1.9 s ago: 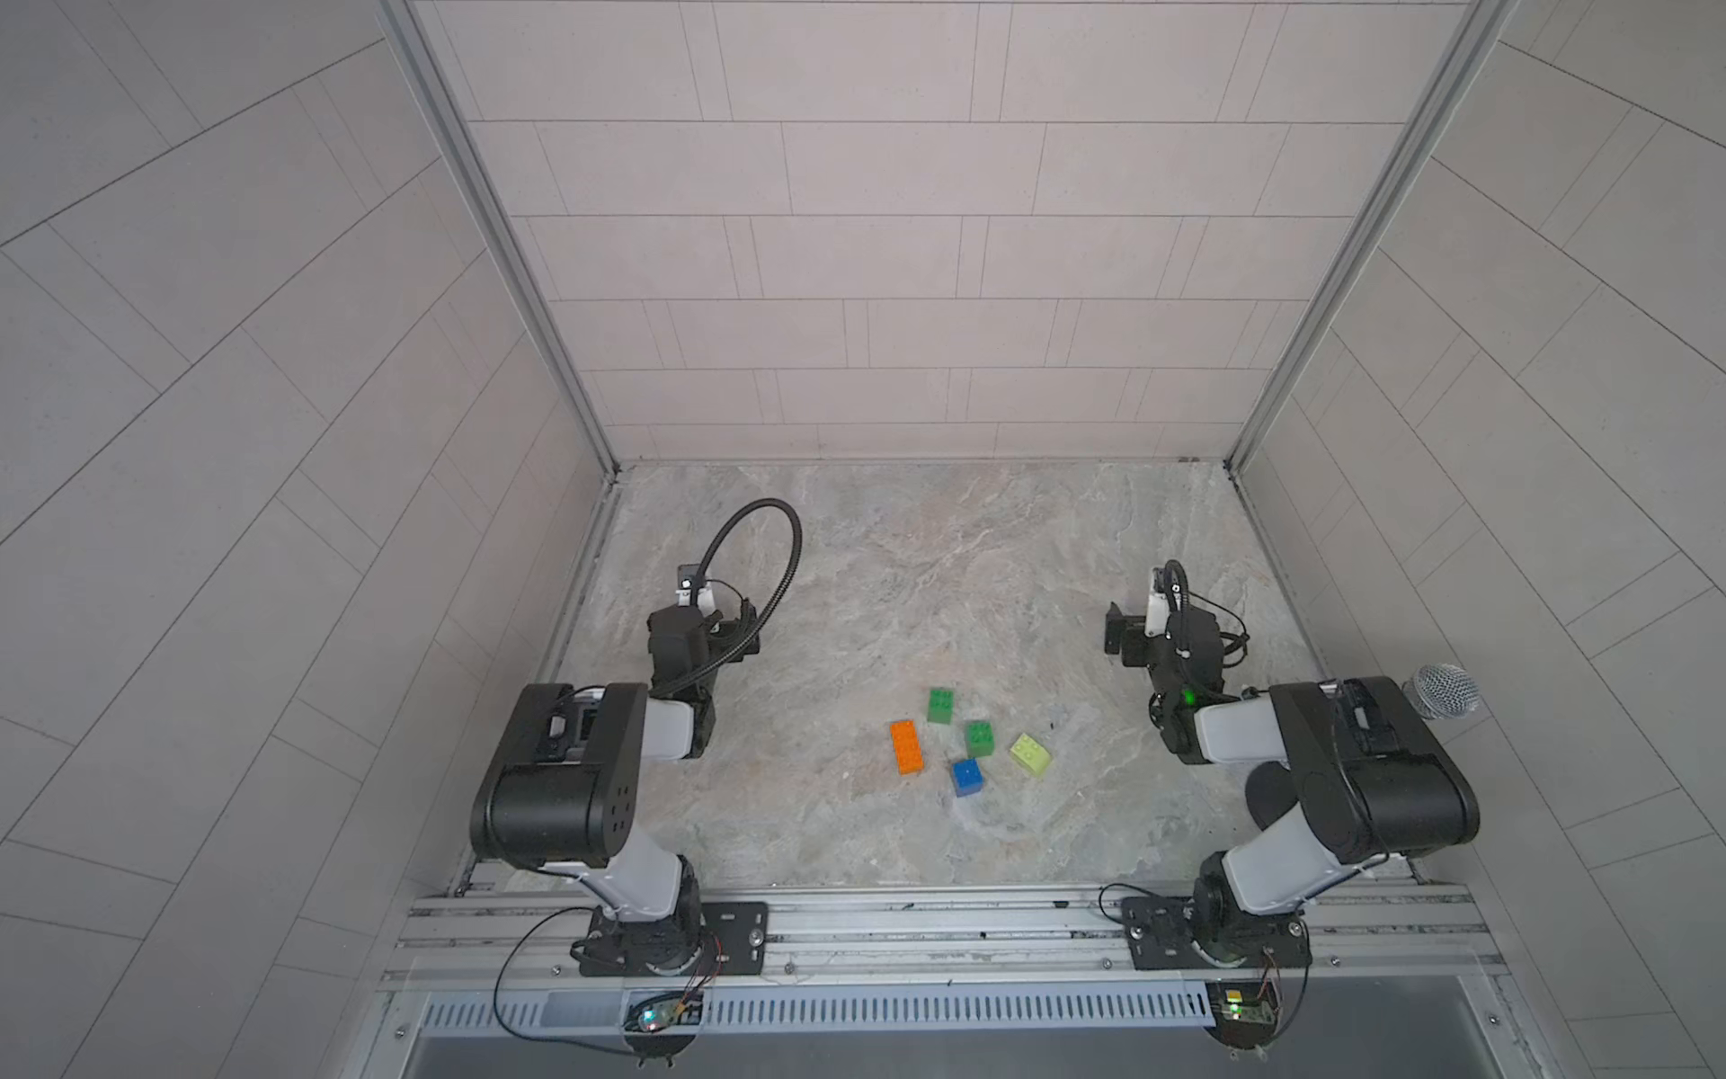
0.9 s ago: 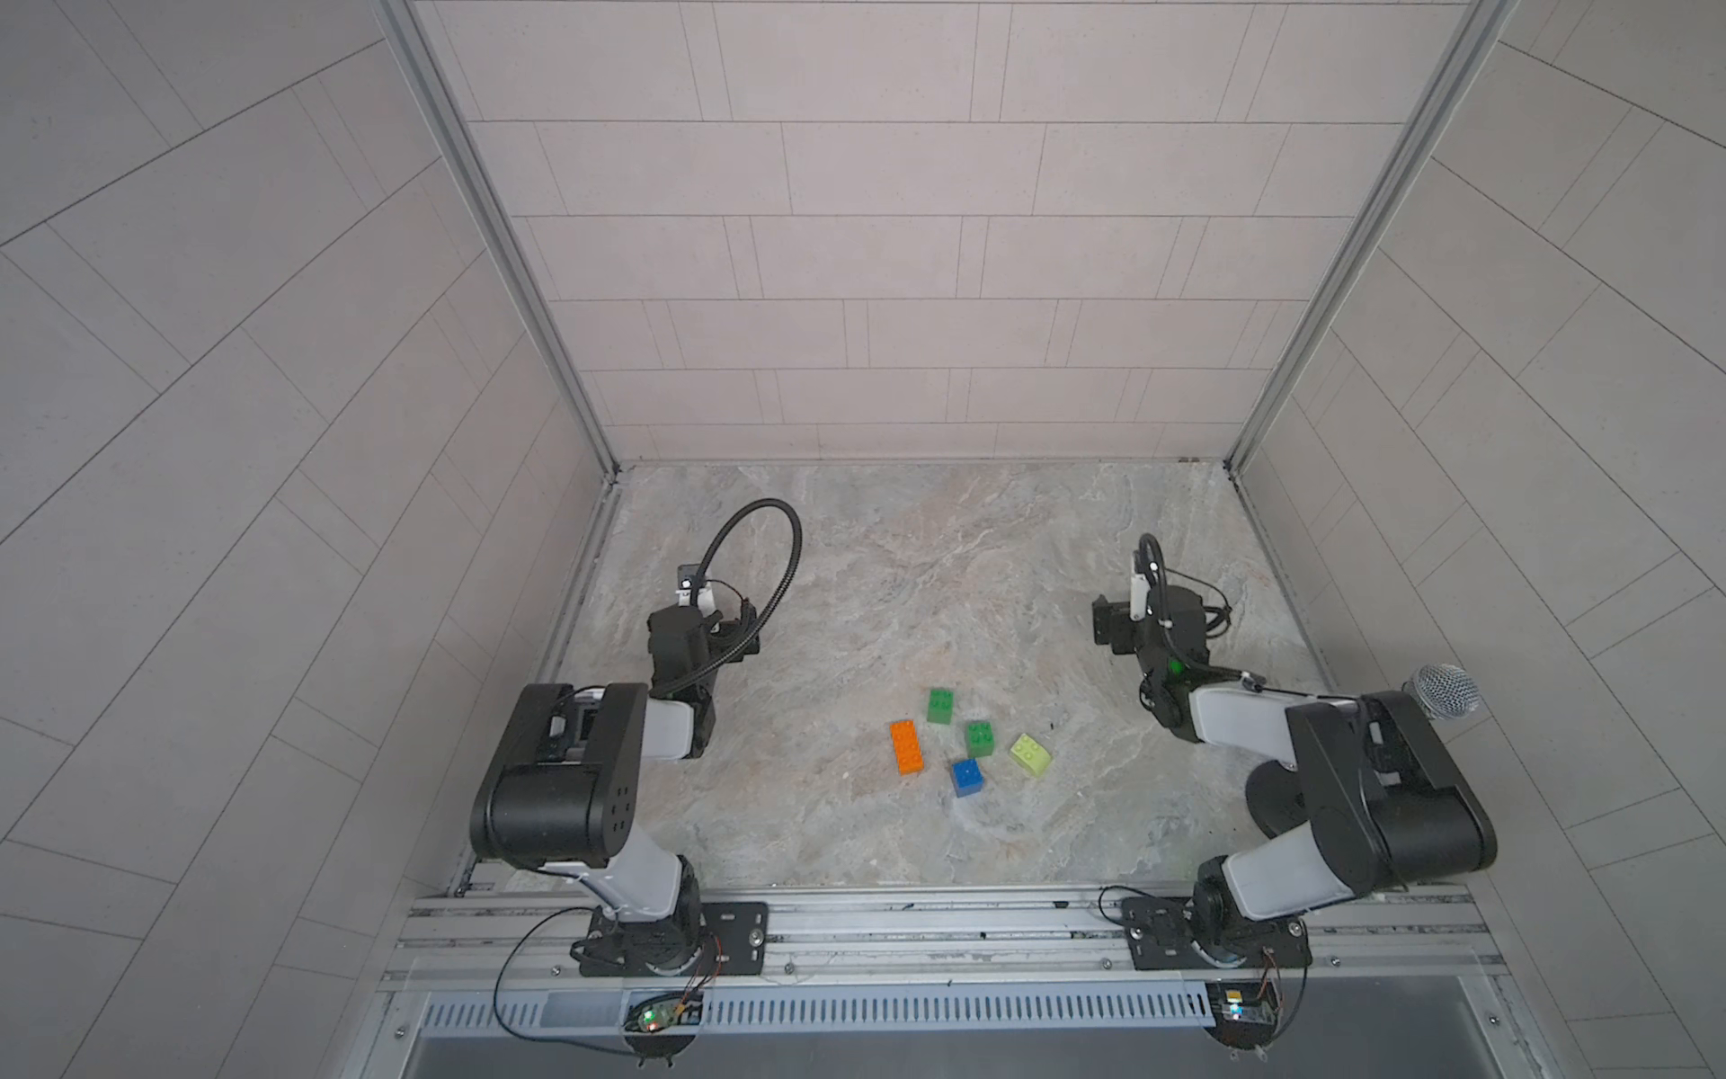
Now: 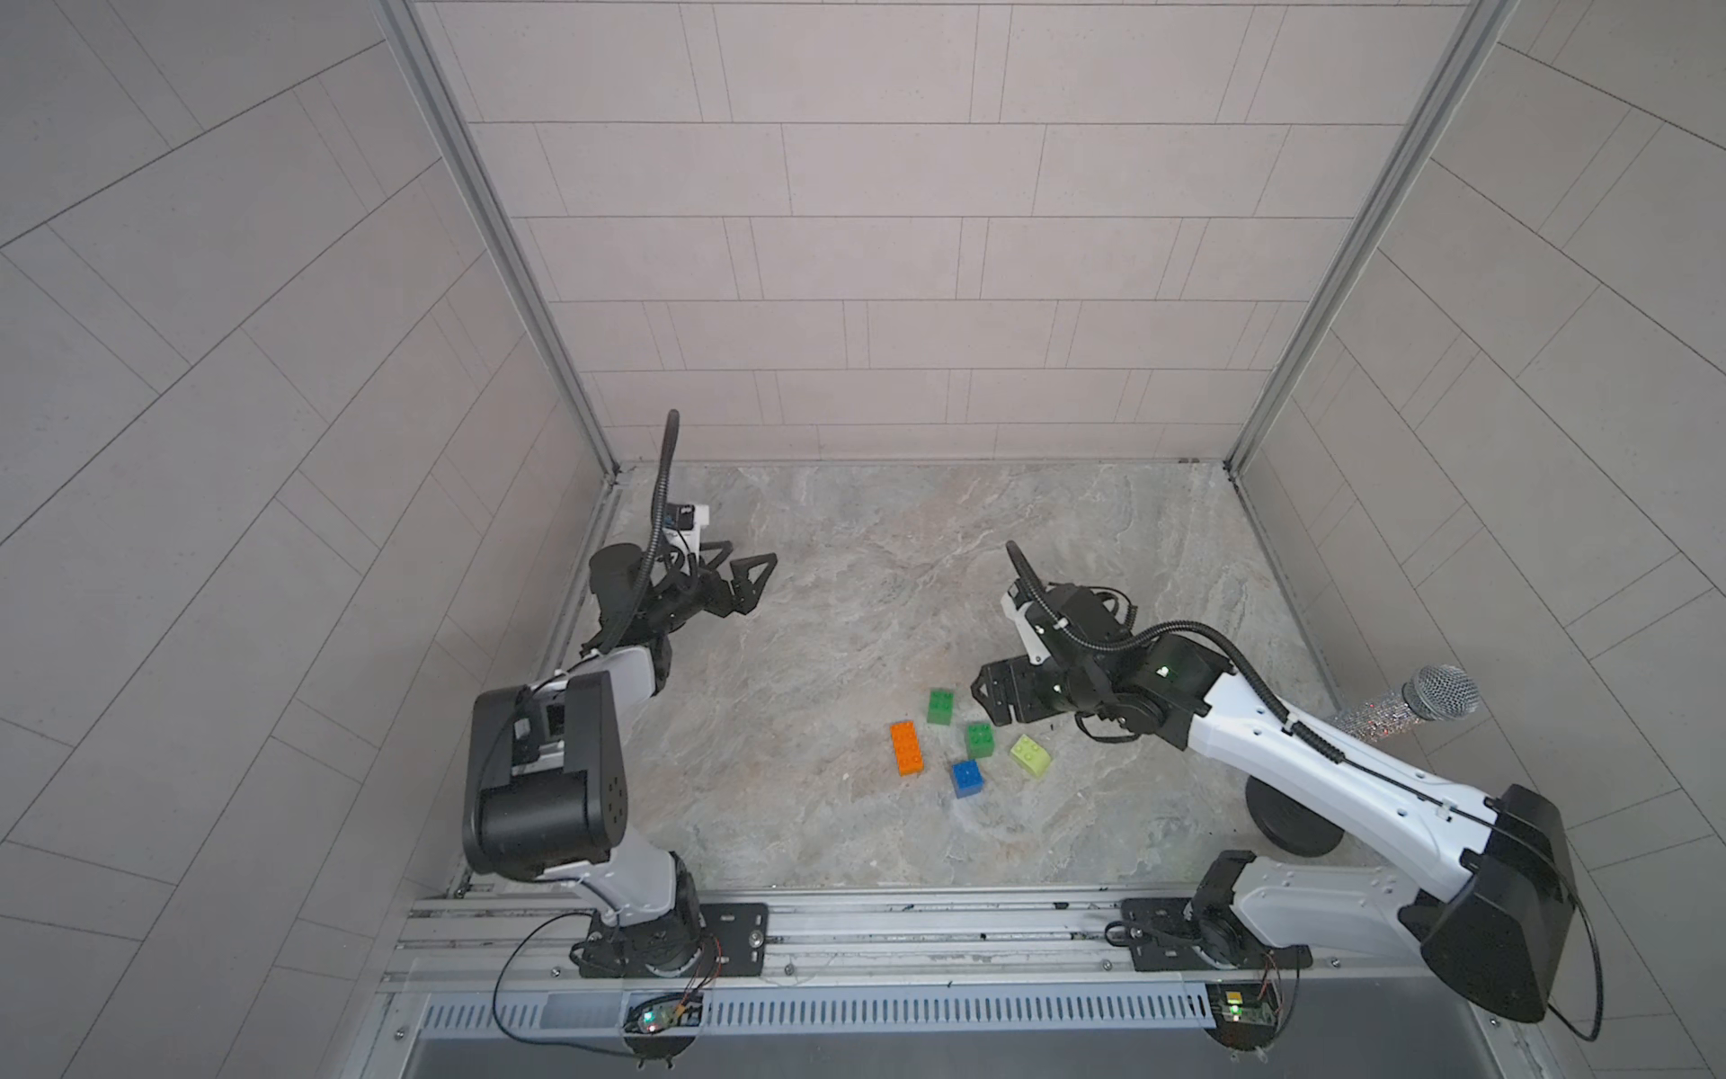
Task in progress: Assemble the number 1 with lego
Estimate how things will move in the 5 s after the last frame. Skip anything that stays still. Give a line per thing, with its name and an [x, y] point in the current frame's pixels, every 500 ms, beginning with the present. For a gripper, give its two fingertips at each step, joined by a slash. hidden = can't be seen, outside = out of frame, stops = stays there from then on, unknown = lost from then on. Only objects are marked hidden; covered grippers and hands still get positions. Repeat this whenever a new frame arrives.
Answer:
left gripper: [777, 558]/[734, 545] [787, 565]/[770, 545] stops
right gripper: [976, 696]/[1038, 685] [957, 753]/[1015, 738] [952, 779]/[1001, 764] [950, 784]/[990, 773] [951, 785]/[985, 774] [933, 772]/[965, 761] [906, 759]/[939, 749] stops

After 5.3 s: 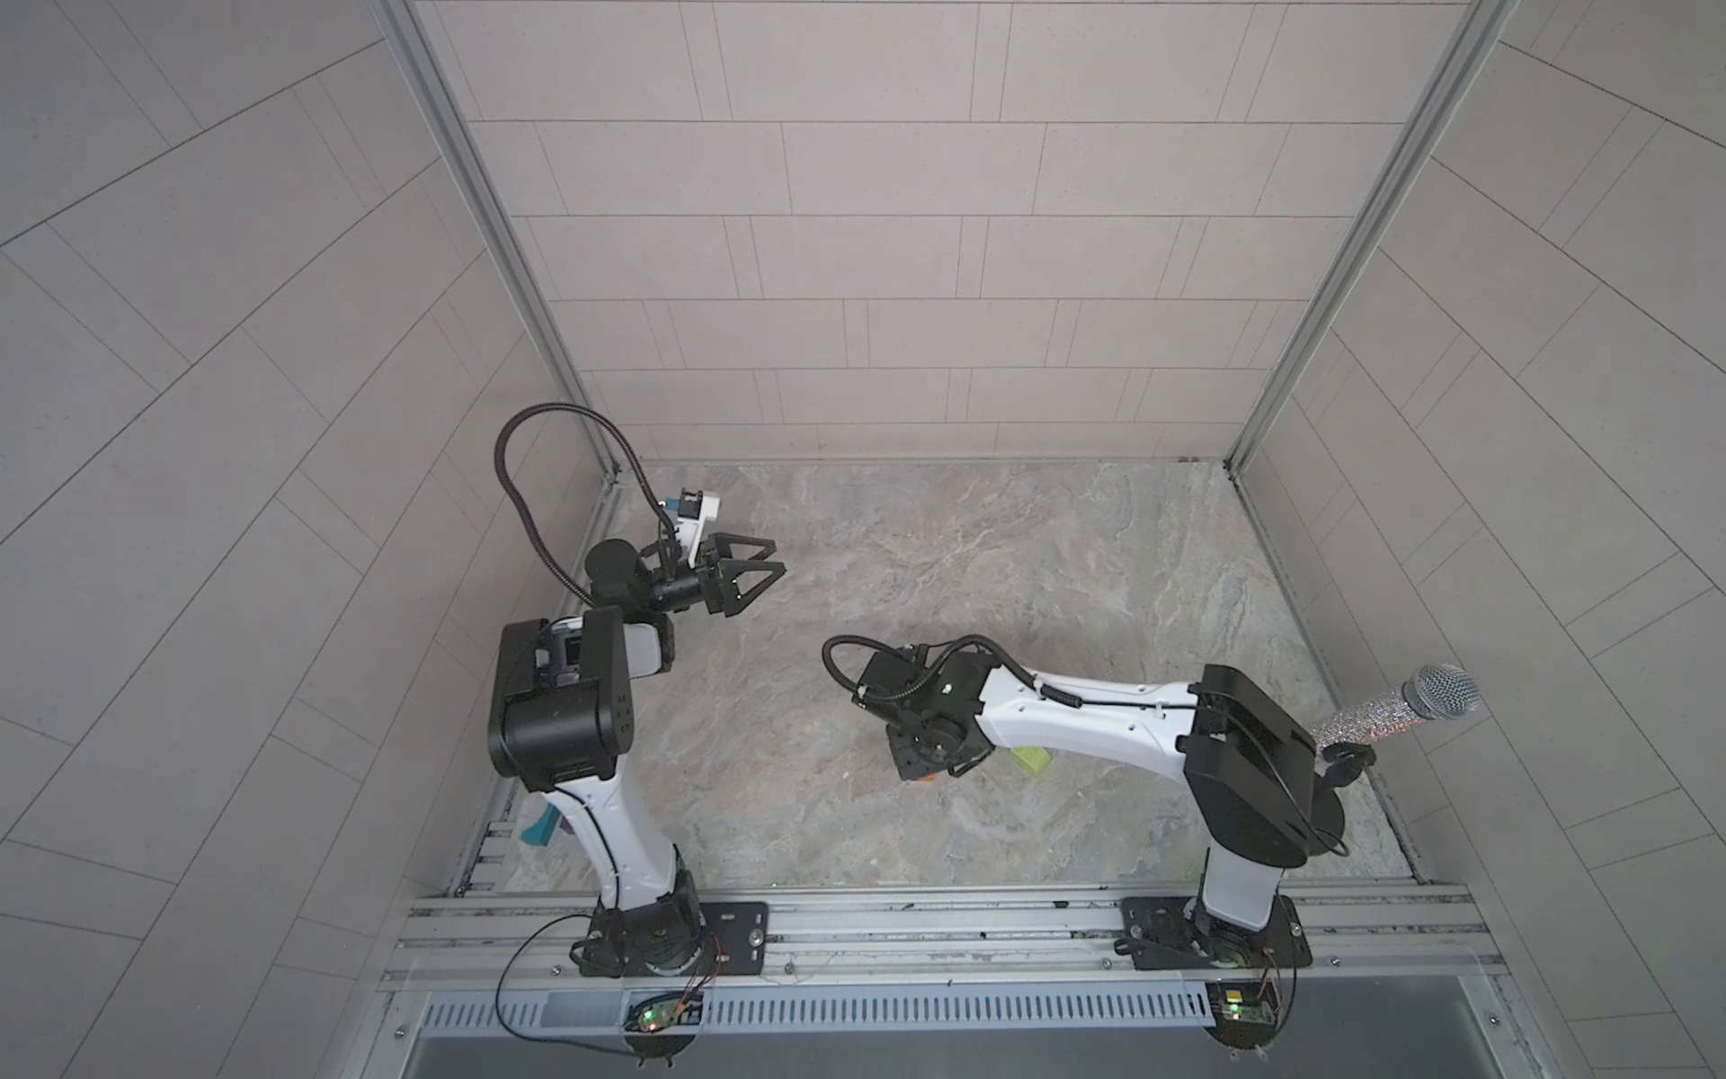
right gripper: [903, 755]/[936, 747] [903, 755]/[936, 750] [901, 747]/[933, 742] [892, 748]/[931, 739] [867, 757]/[924, 734] [890, 711]/[954, 692] [910, 704]/[968, 693] [922, 709]/[965, 703] [920, 703]/[953, 696] [905, 713]/[937, 703] [893, 731]/[925, 721]

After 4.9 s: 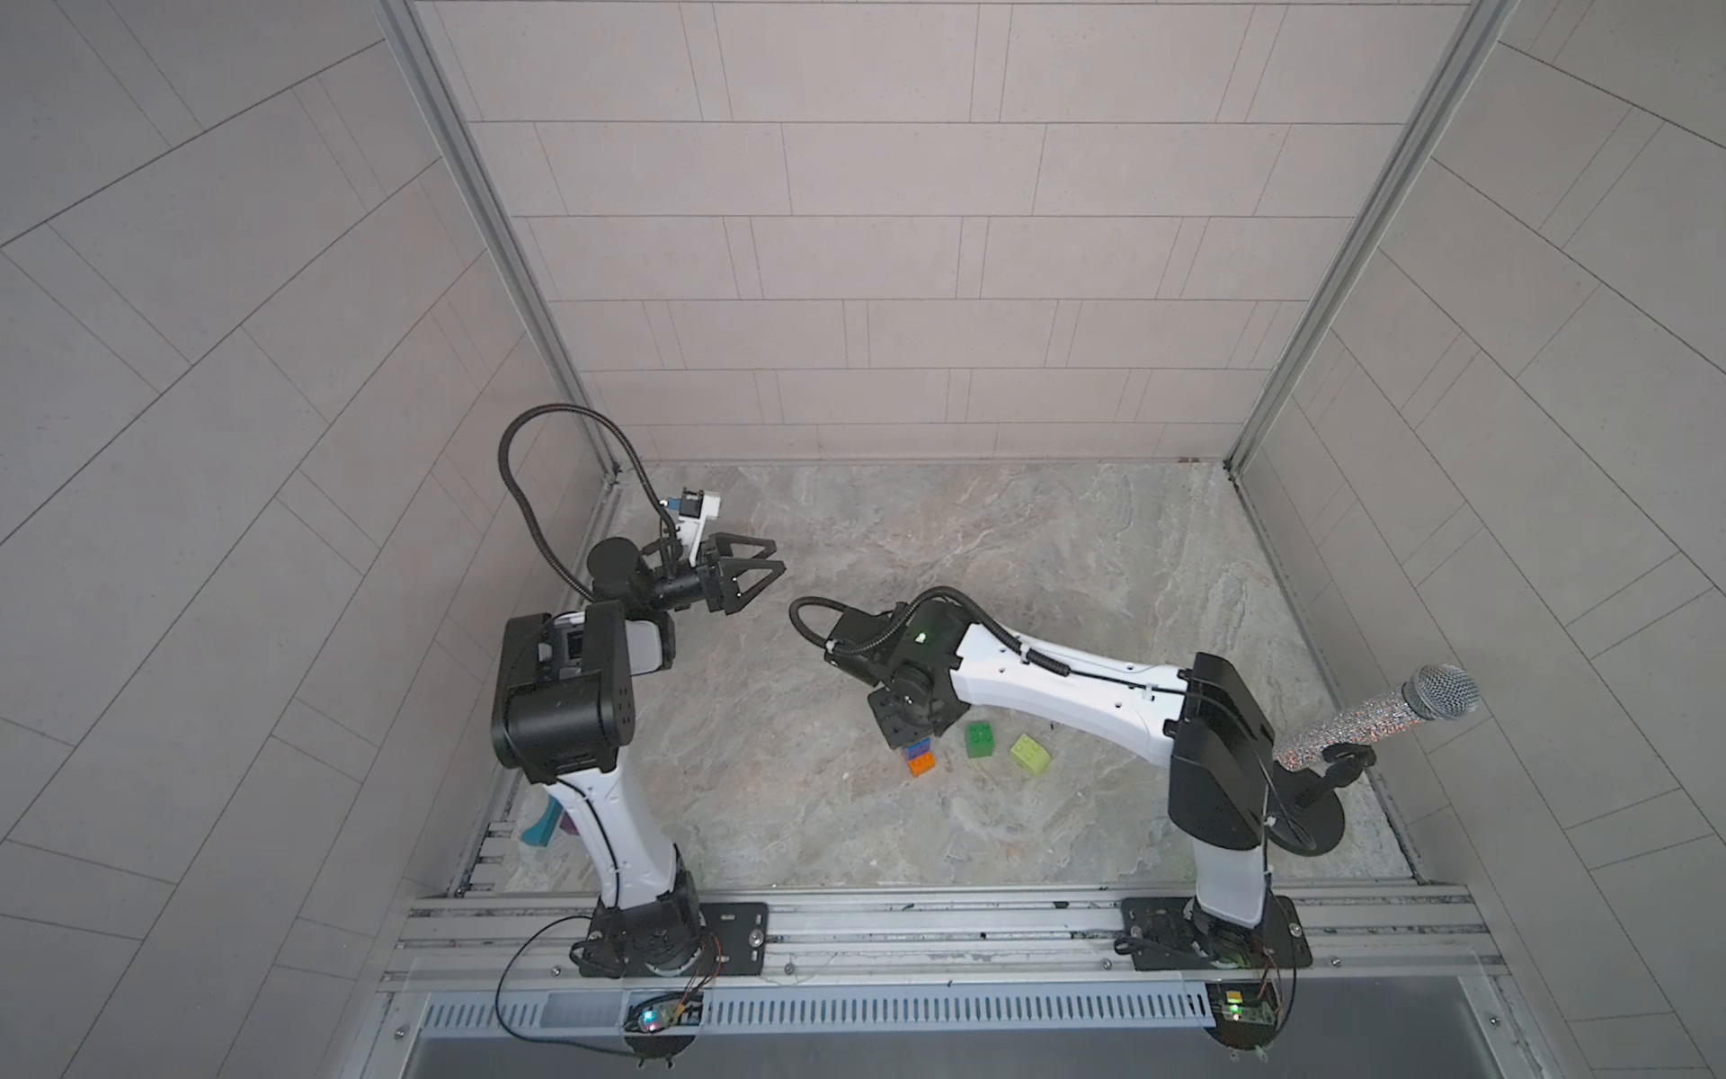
right gripper: [893, 731]/[925, 720] [893, 733]/[925, 722] [891, 735]/[928, 722] [887, 736]/[933, 720] [944, 728]/[998, 715] [952, 742]/[1003, 731] [958, 742]/[996, 734] [960, 742]/[992, 734] [941, 727]/[973, 718] [910, 724]/[942, 713] [899, 724]/[928, 709]

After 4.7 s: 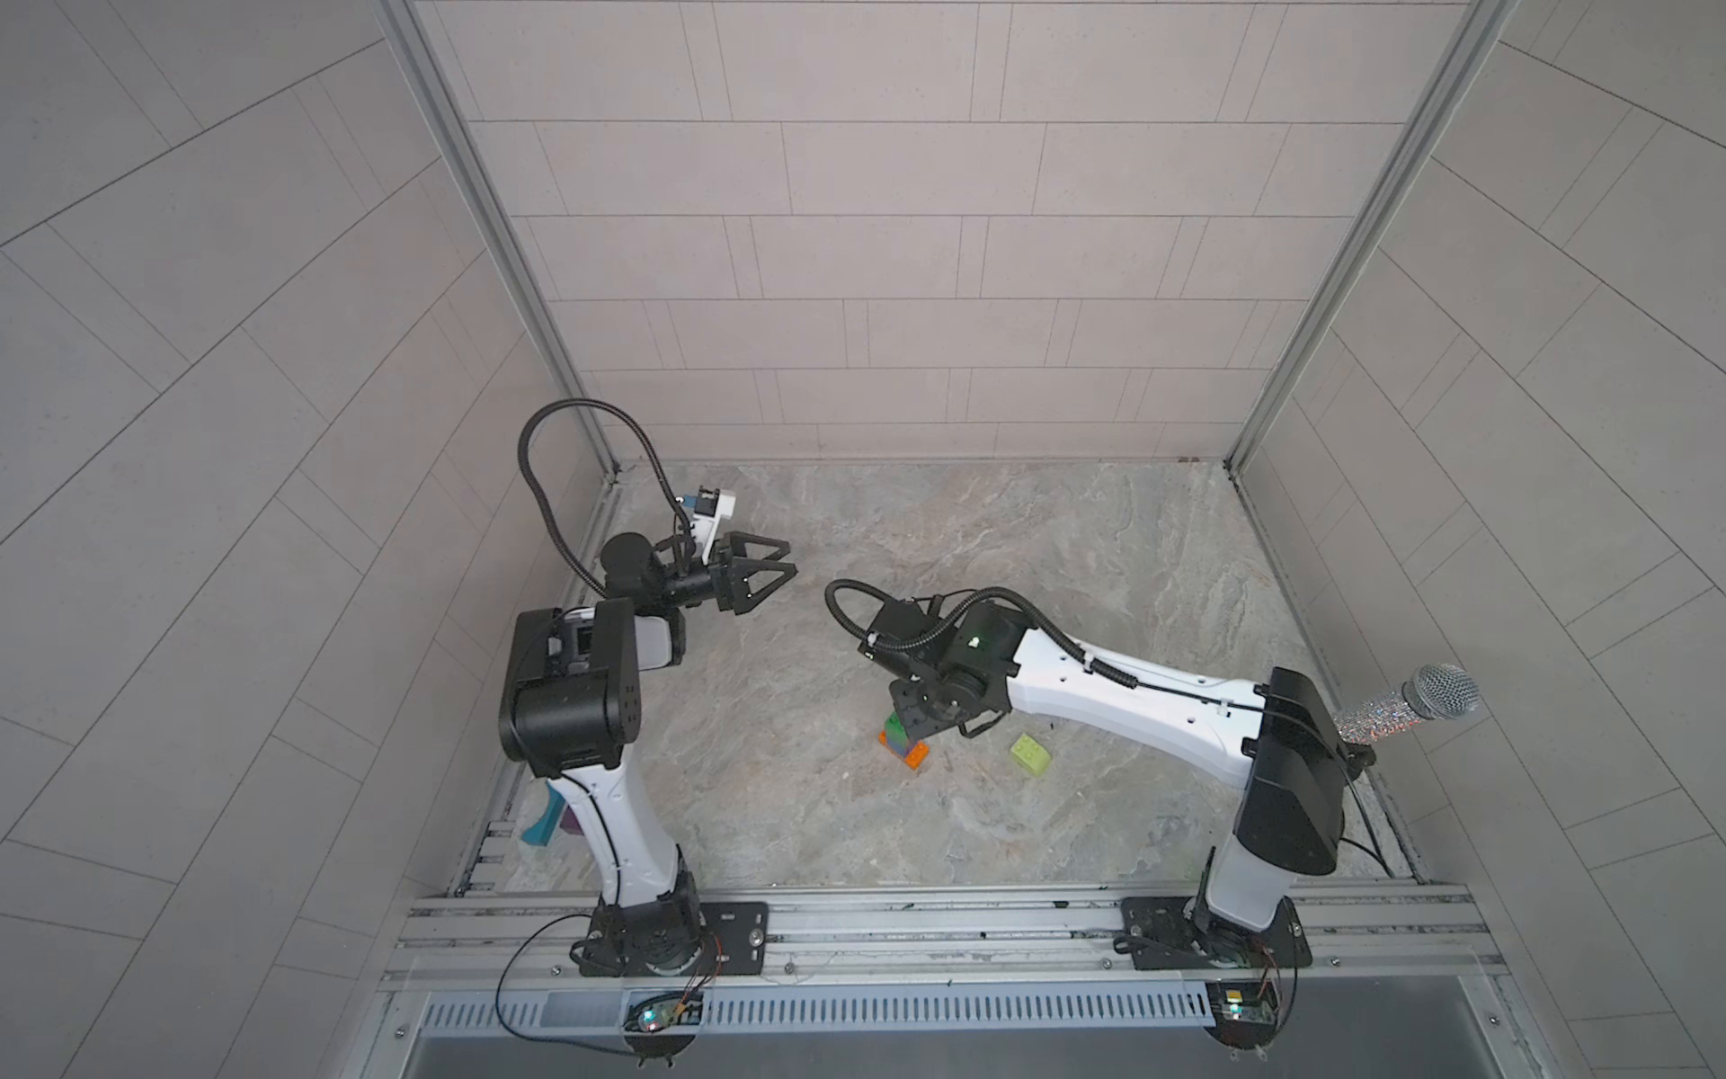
right gripper: [903, 723]/[936, 712] [895, 725]/[923, 707] [890, 725]/[914, 703] [889, 723]/[913, 701] [887, 723]/[912, 701] [887, 720]/[913, 698] [883, 723]/[911, 702] [871, 733]/[910, 702] [939, 735]/[988, 702] [1007, 755]/[1053, 724] [1012, 767]/[1045, 741]

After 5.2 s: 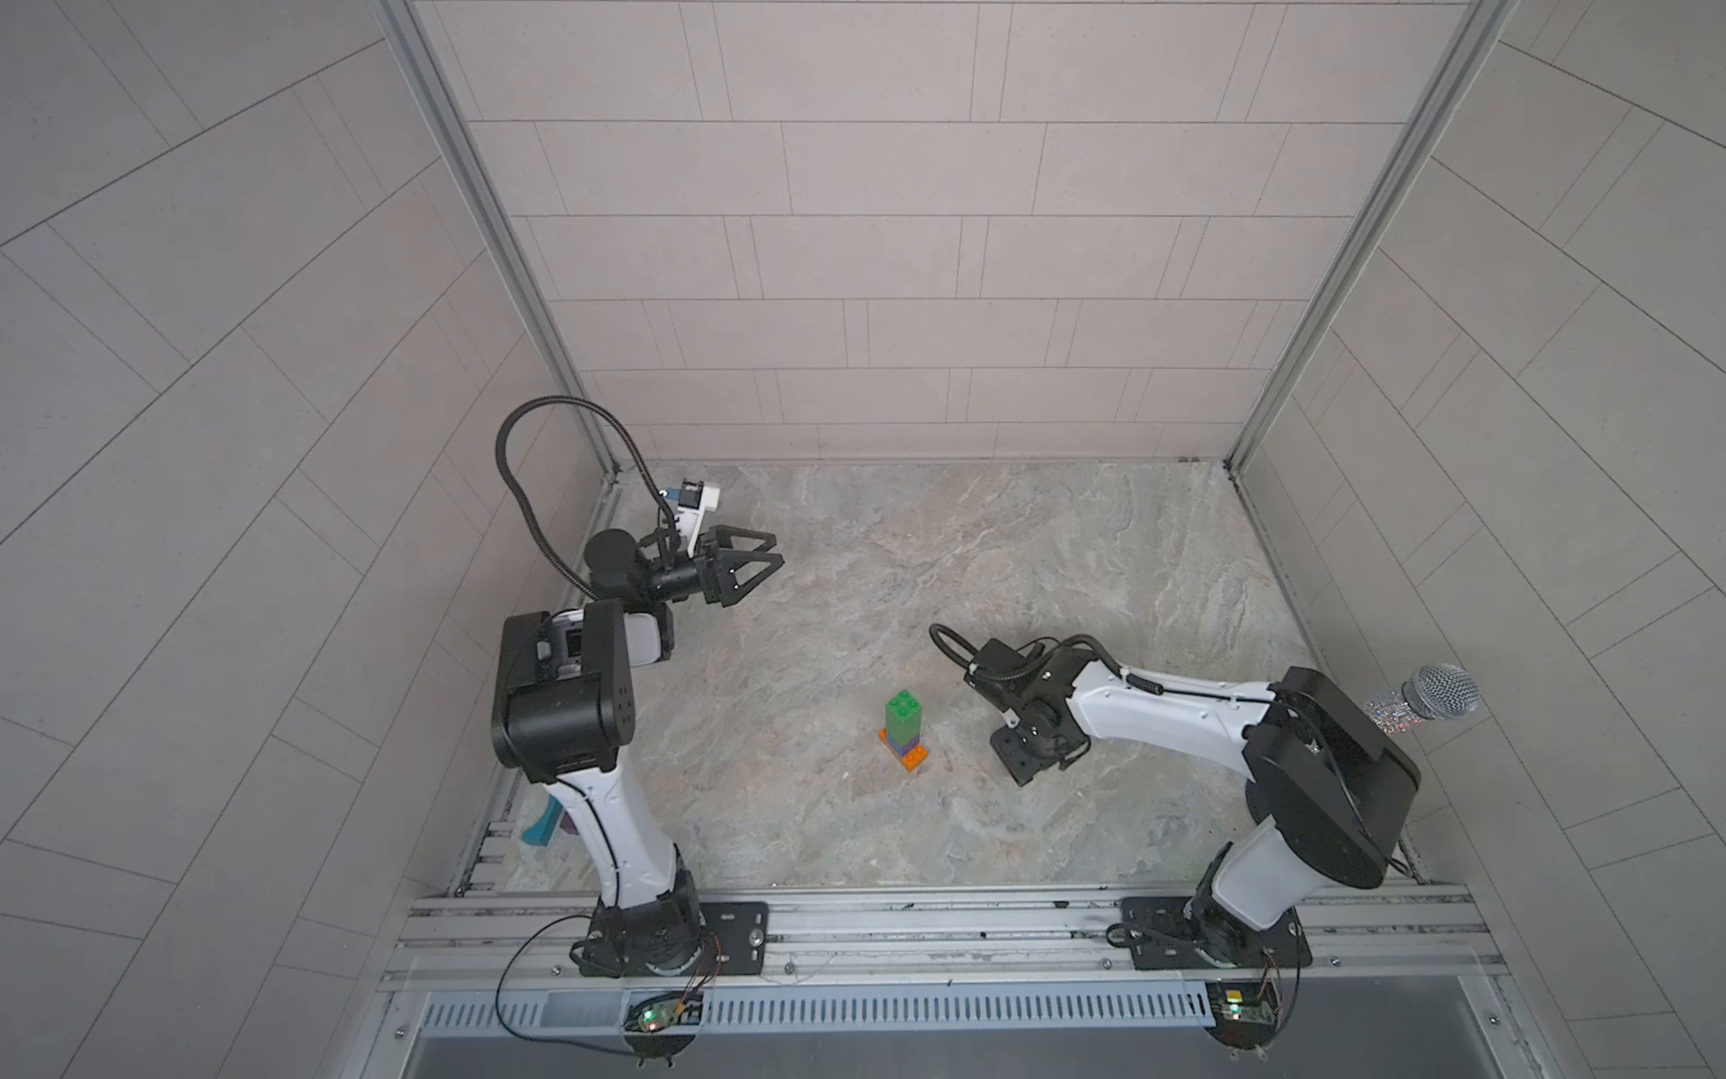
right gripper: [1014, 763]/[1041, 742] [1025, 755]/[1052, 734] [949, 734]/[976, 712] [899, 729]/[923, 707] [888, 728]/[912, 707] [883, 726]/[908, 705] stops

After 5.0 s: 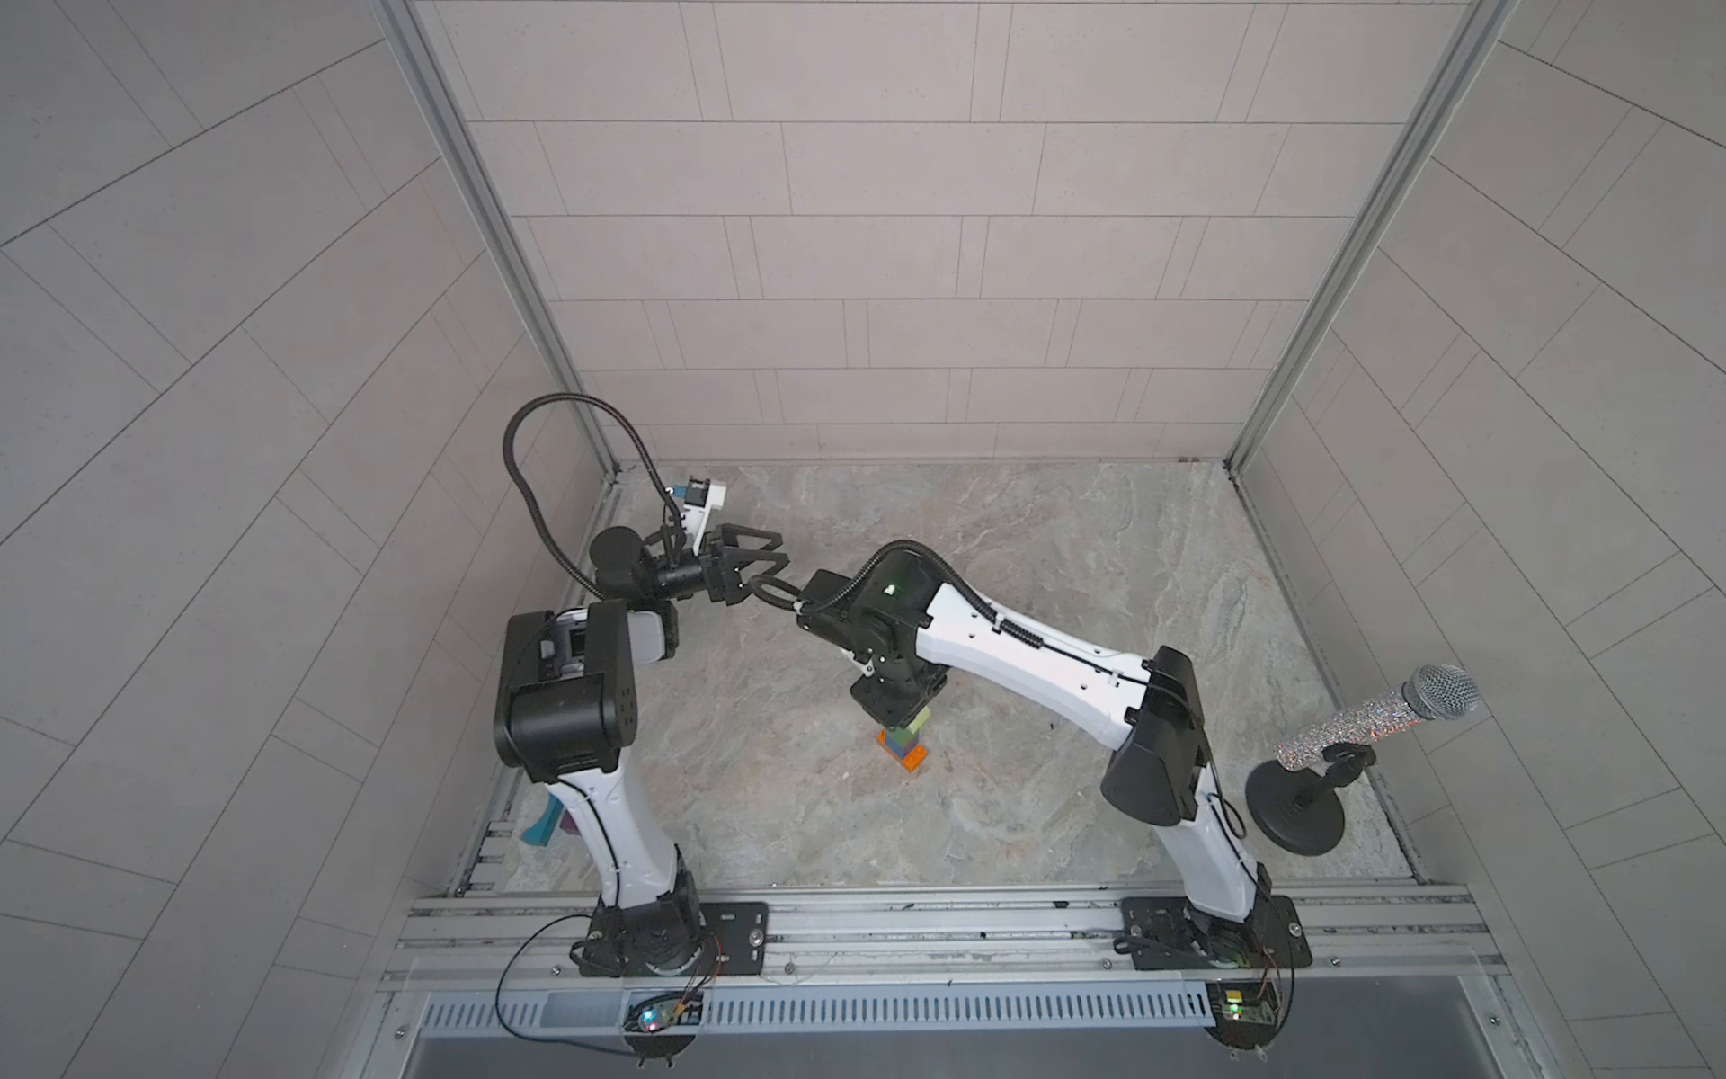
green lego brick: [903, 728] [912, 732] [913, 736] [910, 741] [930, 736] stops
green lego brick: [903, 715] [917, 717] [923, 720] [925, 725] [950, 724] stops
lime lego brick: [912, 709] [930, 708] [940, 708] [944, 710] [969, 711] stops
left gripper: [787, 561]/[782, 537] [794, 559]/[789, 537] [798, 557]/[793, 536] [798, 554]/[793, 533] [798, 544]/[793, 530] [779, 426]/[772, 380] [675, 331]/[662, 289] [720, 331]/[712, 279] [763, 360]/[724, 354] [758, 634]/[693, 623] [739, 650]/[674, 647]
right gripper: [879, 718]/[912, 693] [908, 711]/[935, 690] [920, 708]/[950, 686] [921, 702]/[965, 676] [980, 665]/[1027, 642] [1013, 634]/[1068, 614] [1021, 605]/[1084, 590] [1033, 582]/[1098, 570] [1052, 581]/[1121, 571] [1098, 607]/[1195, 602] [1125, 585]/[1195, 583]

